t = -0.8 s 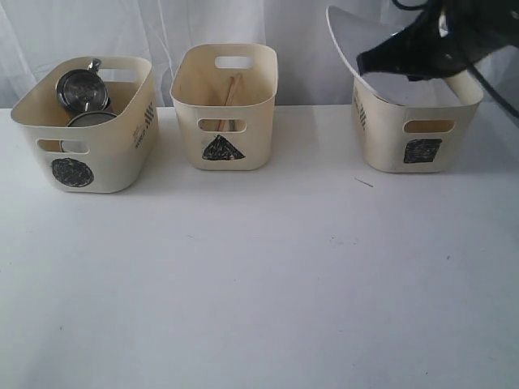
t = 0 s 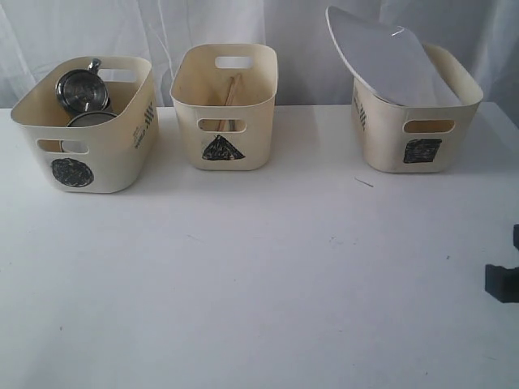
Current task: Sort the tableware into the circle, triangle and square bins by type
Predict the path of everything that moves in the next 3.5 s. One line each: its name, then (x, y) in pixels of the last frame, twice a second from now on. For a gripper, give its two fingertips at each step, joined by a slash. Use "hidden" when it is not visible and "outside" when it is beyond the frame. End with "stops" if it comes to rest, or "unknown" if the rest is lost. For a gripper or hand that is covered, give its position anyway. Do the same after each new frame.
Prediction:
robot's right gripper: (517, 236)/(517, 236) outside outside outside outside stops

